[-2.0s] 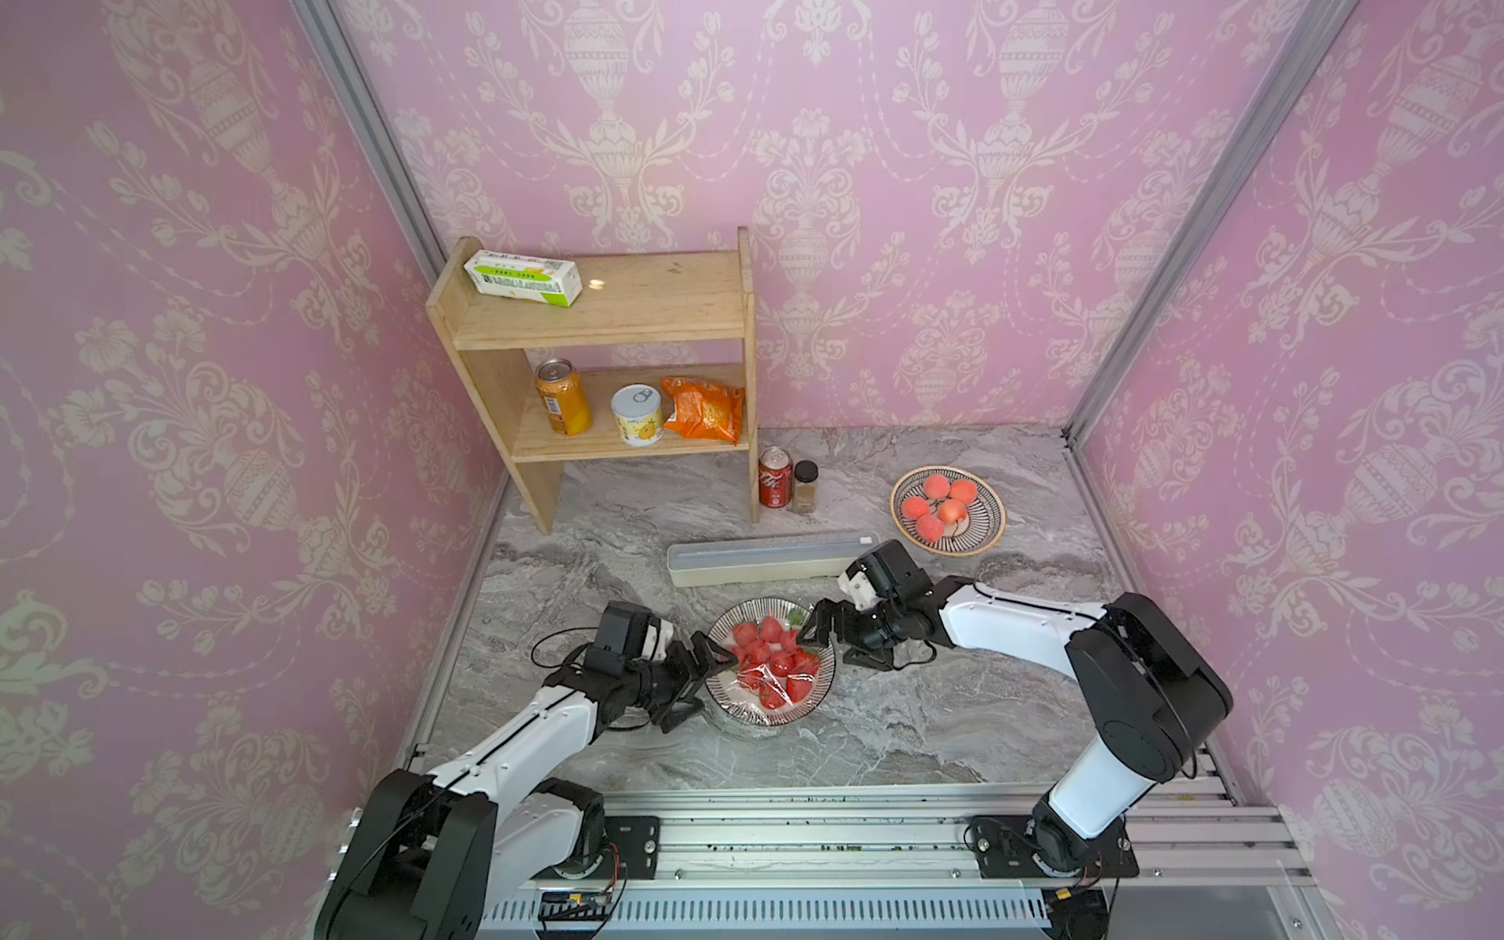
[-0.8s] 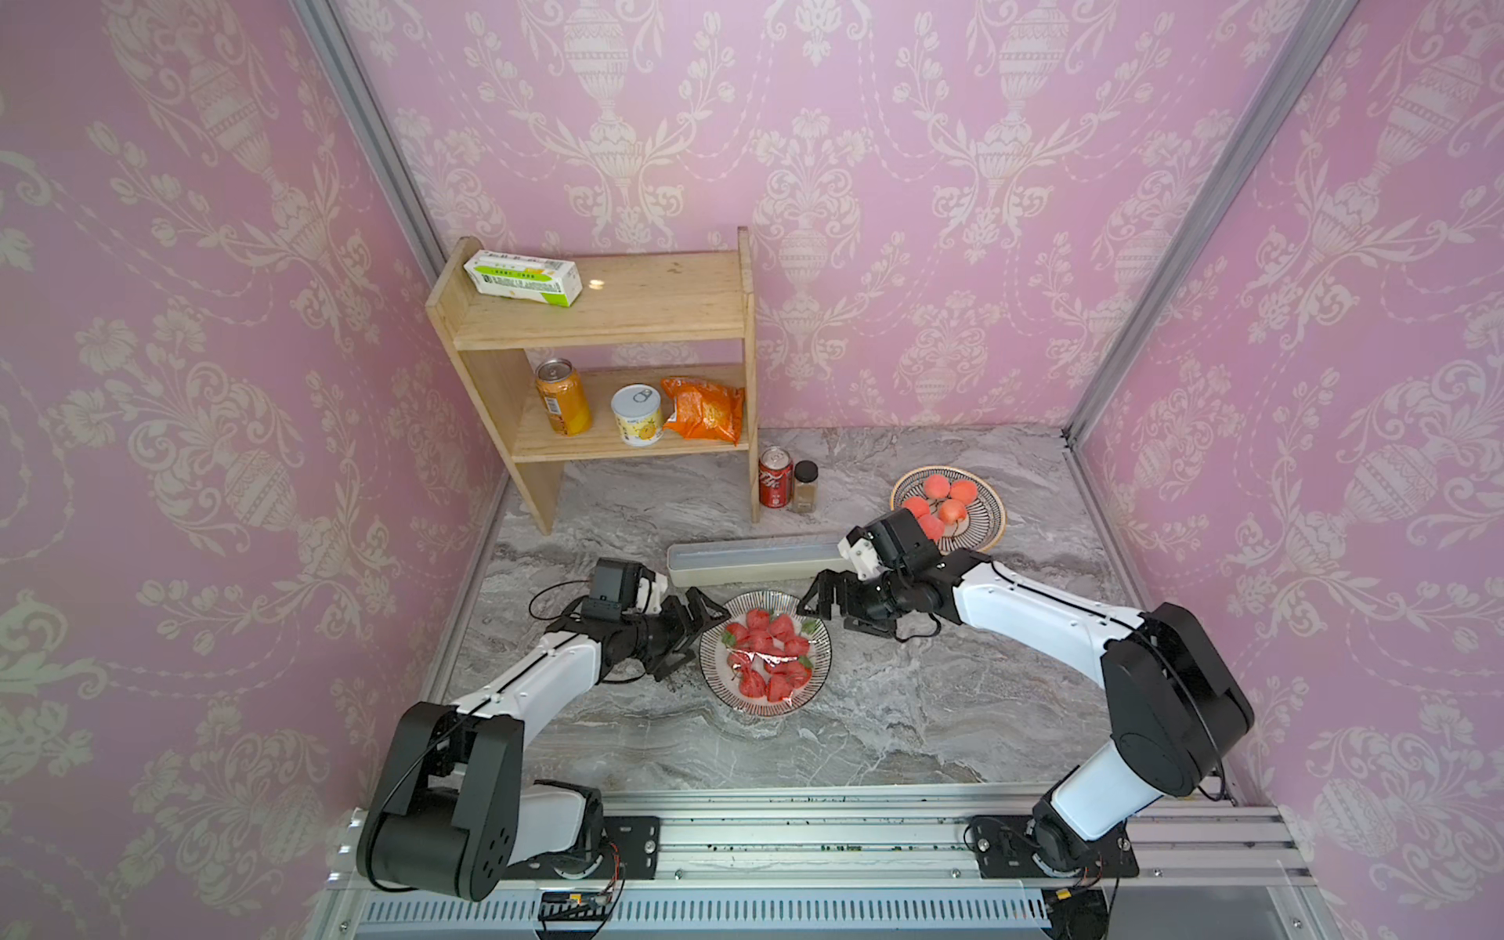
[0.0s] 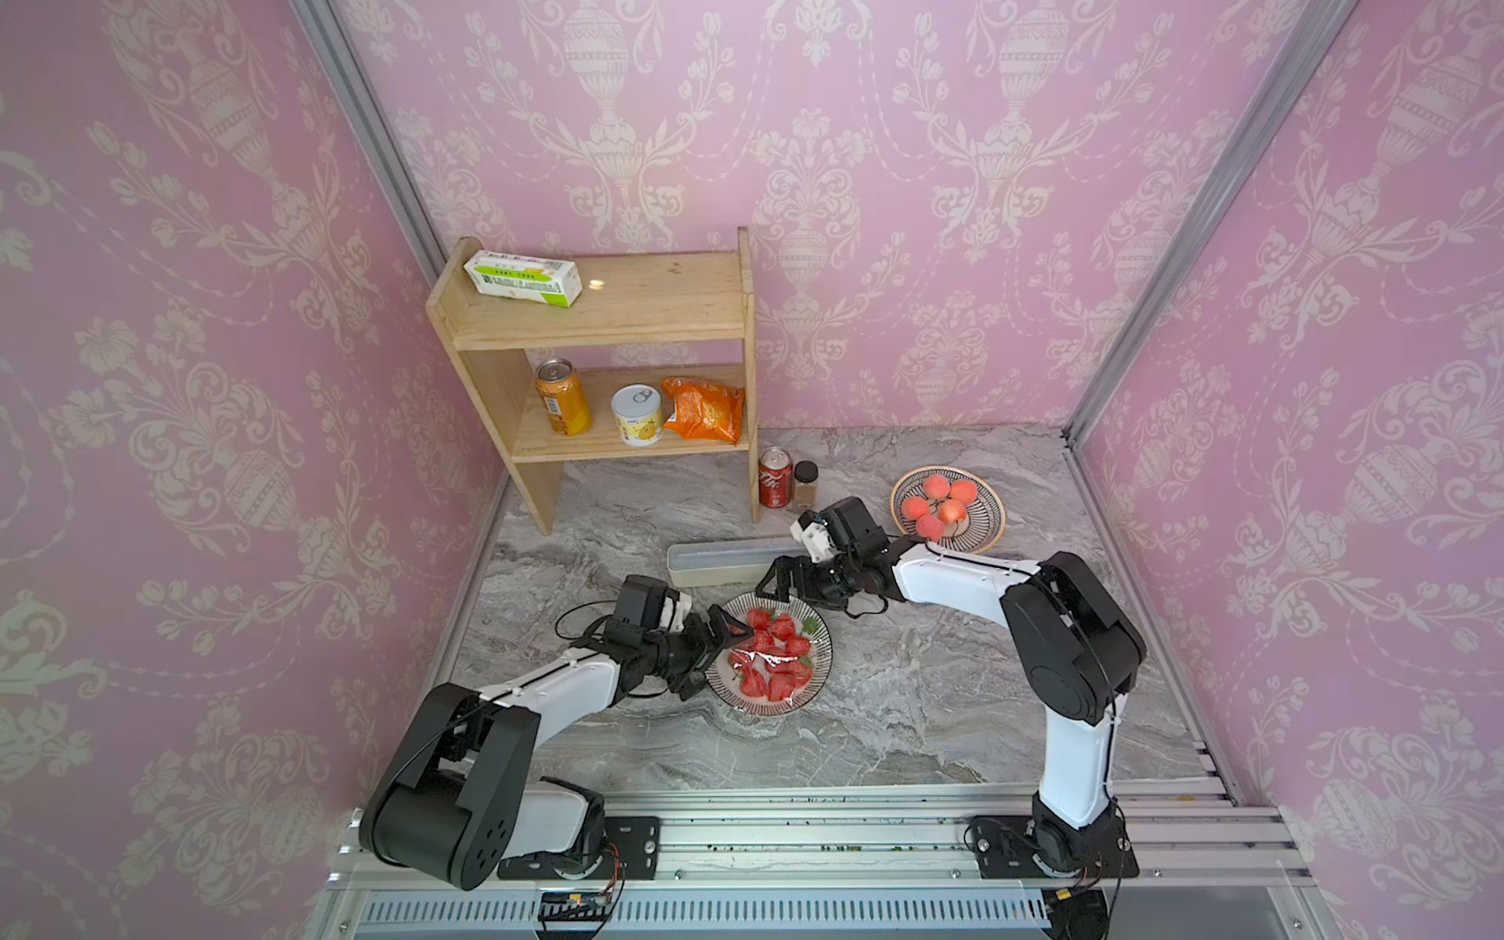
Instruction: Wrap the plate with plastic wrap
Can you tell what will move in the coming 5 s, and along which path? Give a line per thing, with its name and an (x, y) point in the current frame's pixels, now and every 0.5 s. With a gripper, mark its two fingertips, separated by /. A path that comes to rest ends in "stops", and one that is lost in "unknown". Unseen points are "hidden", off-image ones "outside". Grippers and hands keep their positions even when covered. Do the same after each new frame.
glass plate of strawberries: (768, 653) (768, 653) (764, 653) (764, 653) (761, 653) (759, 653) (712, 650) (640, 650) (627, 651) stops
robot's left gripper: (721, 673)/(752, 634) (722, 660)/(753, 621) (703, 647)/(735, 608) (703, 659)/(734, 620) (699, 659)/(732, 621) (647, 587)/(697, 562) (631, 583)/(686, 562) (621, 575)/(676, 553) (671, 580)/(719, 560) (713, 593)/(758, 573) (704, 592)/(753, 572)
robot's right gripper: (757, 592)/(797, 599) (762, 609)/(800, 623) (781, 600)/(825, 609) (752, 591)/(794, 596) (753, 604)/(794, 611) (791, 631)/(835, 642) (732, 650)/(778, 659) (651, 645)/(696, 652) (847, 571)/(890, 592) (979, 552)/(1005, 582) (986, 534)/(999, 553)

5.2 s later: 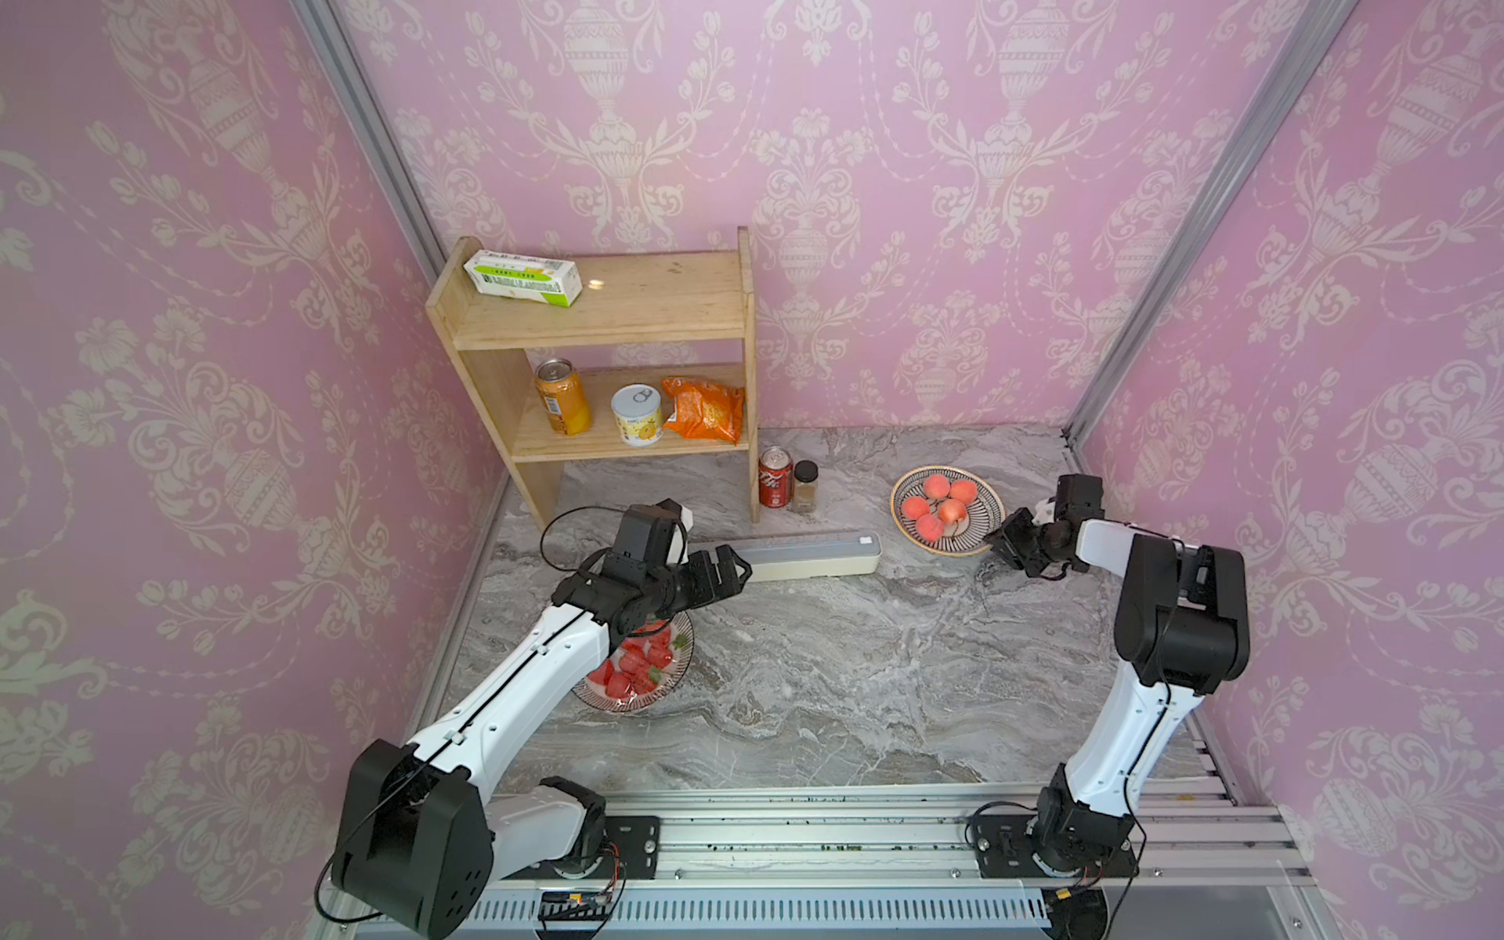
striped plate of peaches: (947, 510) (954, 517) (923, 581) (879, 636) (799, 653) (780, 653) (780, 653) (780, 653) (793, 646) (814, 639) (823, 637)
robot's left gripper: (700, 590)/(750, 571) (693, 591)/(745, 574) (668, 575)/(719, 554) (647, 563)/(696, 538) (645, 565)/(694, 540) (640, 569)/(686, 541) (666, 553)/(707, 526) (690, 553)/(731, 529) (695, 553)/(736, 528) (701, 544)/(743, 521) (670, 530)/(718, 509)
robot's right gripper: (986, 537)/(993, 547) (992, 547)/(993, 549) (1017, 616)/(1018, 618) (924, 662)/(926, 663) (848, 654)/(850, 655) (834, 624)/(861, 633) (880, 578)/(916, 597) (832, 624)/(863, 636) (839, 651)/(839, 652) (874, 643)/(875, 644) (896, 596)/(928, 607)

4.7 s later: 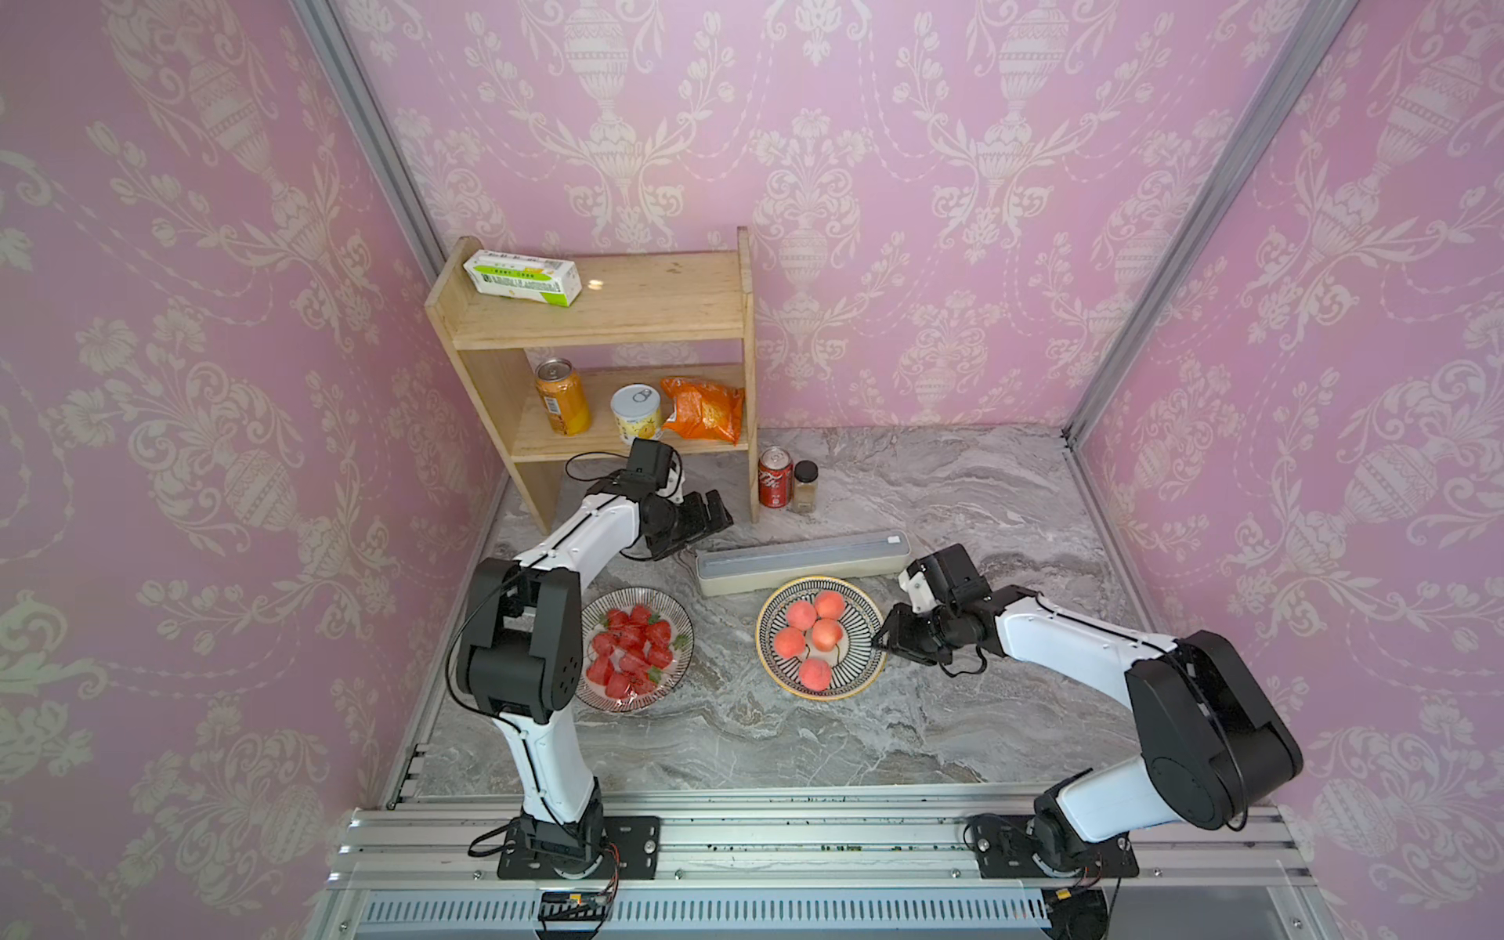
robot's left gripper: (684, 542)/(729, 520) (687, 538)/(730, 520) (707, 547)/(739, 529) (715, 554)/(744, 537) (729, 553)/(756, 537) (751, 551)/(777, 535) (733, 522)/(766, 512) (704, 547)/(726, 558) (720, 542)/(736, 551) stops
robot's right gripper: (873, 642)/(889, 648) (901, 568)/(939, 583) (901, 554)/(937, 570) (901, 555)/(937, 571) (901, 555)/(937, 571) (901, 559)/(938, 575) (903, 558)/(941, 574) (914, 559)/(955, 567) stops

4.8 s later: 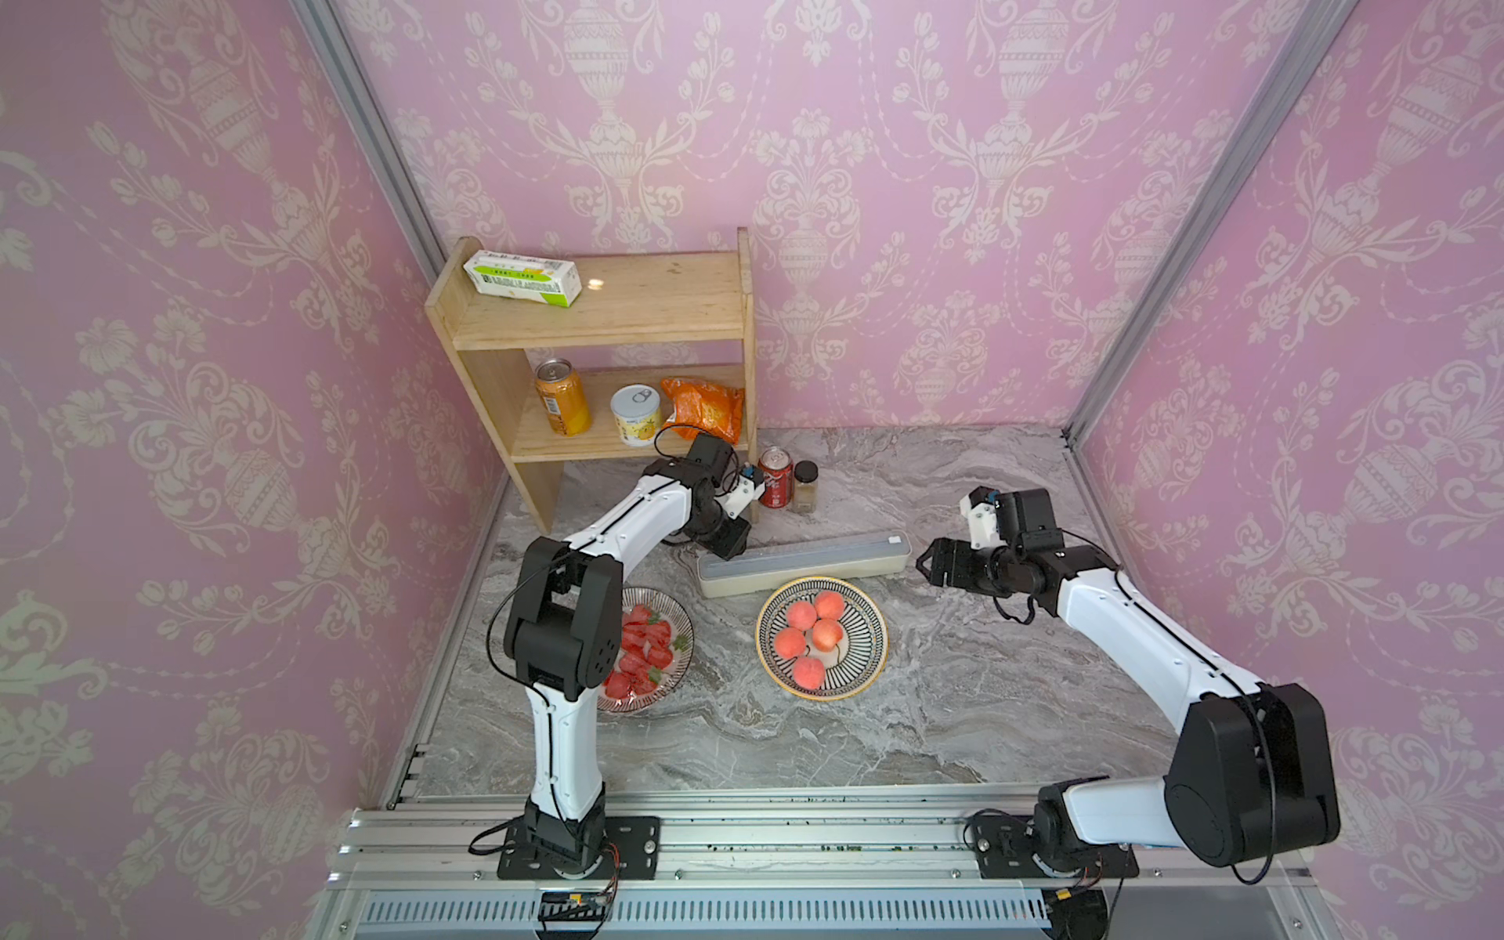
robot's right gripper: (919, 564)/(961, 572) (919, 566)/(961, 574) (919, 569)/(961, 577) (919, 570)/(961, 578) (918, 570)/(960, 579) (900, 549)/(936, 545) (815, 538)/(831, 508) (808, 544)/(823, 513) (807, 543)/(822, 512) (784, 546)/(798, 515) (780, 541)/(792, 513)

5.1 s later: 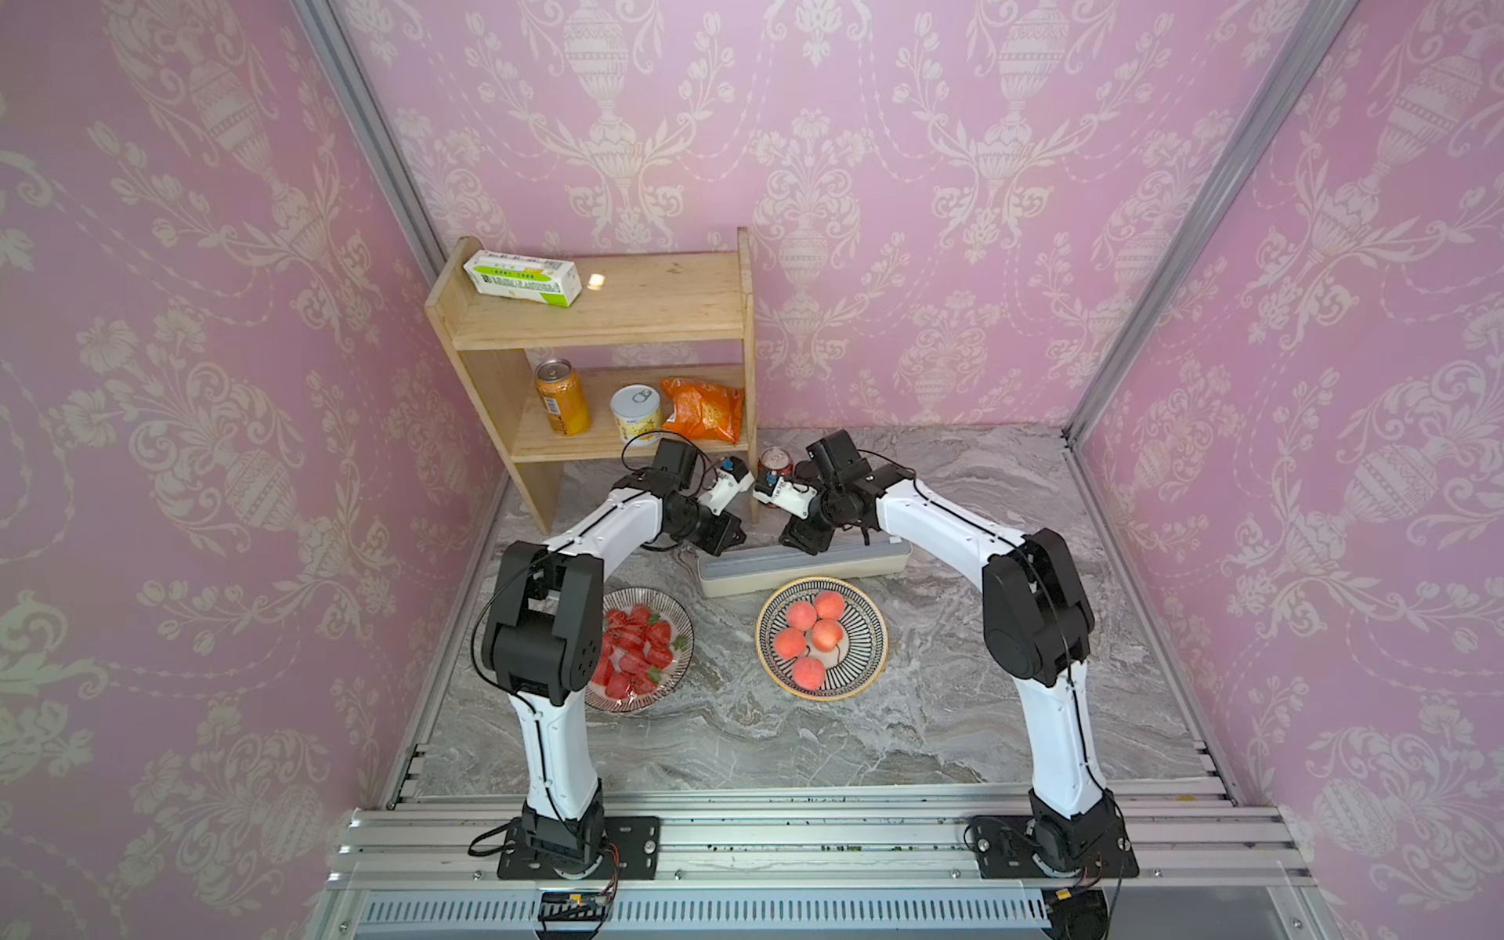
clear plastic wrap sheet: hidden hidden hidden hidden hidden (806, 538) (809, 533) (811, 527) (811, 518) stops
robot's left gripper: (742, 538)/(743, 539) (740, 537)/(741, 537) (739, 534)/(740, 534) (738, 534)/(739, 534) (737, 533)/(738, 534) (736, 526)/(737, 526) (736, 517)/(737, 518) (736, 513)/(737, 513) (736, 498)/(737, 499) (737, 487)/(737, 487) (736, 483)/(737, 483)
robot's right gripper: (782, 541)/(794, 513) (801, 542)/(809, 518) (834, 537)/(840, 519) (859, 535)/(864, 519) (859, 535)/(860, 534) (865, 528)/(865, 527) (870, 518)/(870, 518) (872, 512)/(872, 512) (876, 491)/(876, 491) stops

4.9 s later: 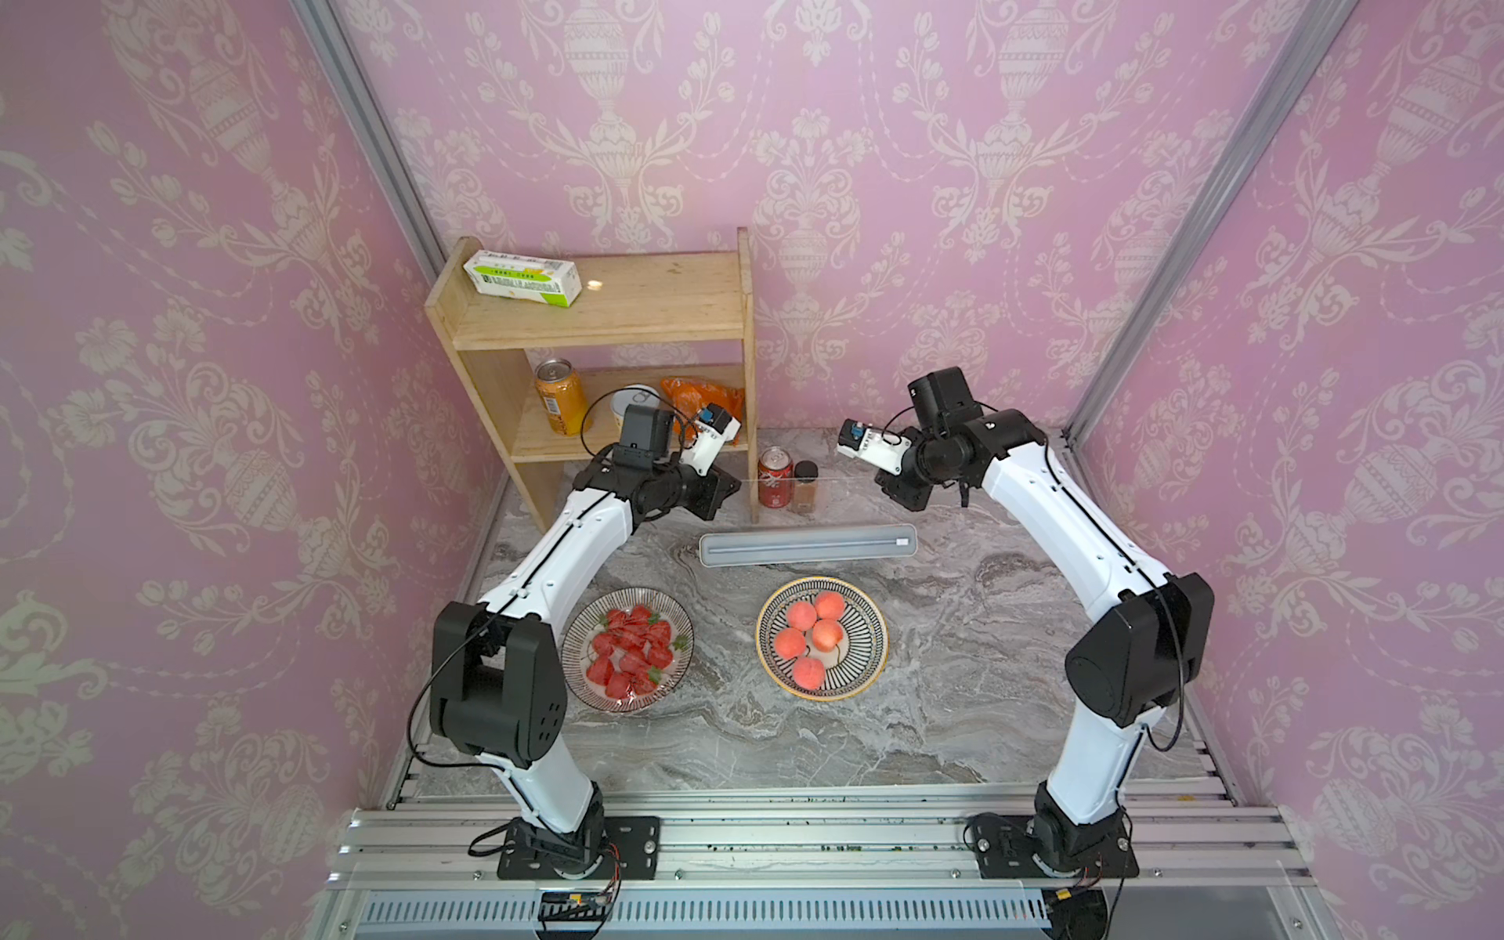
clear plastic wrap sheet: (813, 510) (812, 502) (810, 497) (807, 492) (809, 486) (812, 476) (813, 468) stops
robot's left gripper: (737, 485)/(737, 485) (736, 473)/(737, 473) (734, 461)/(735, 461) (734, 452)/(734, 453) (734, 445)/(735, 446) (734, 429)/(735, 429) (734, 414)/(735, 415) (737, 400)/(737, 400) stops
robot's right gripper: (881, 481)/(881, 480) (882, 472)/(882, 472) (882, 460)/(882, 460) (883, 457)/(884, 457) (885, 442)/(885, 441) (888, 432)/(888, 431) (892, 414)/(892, 414) (896, 399)/(897, 399) stops

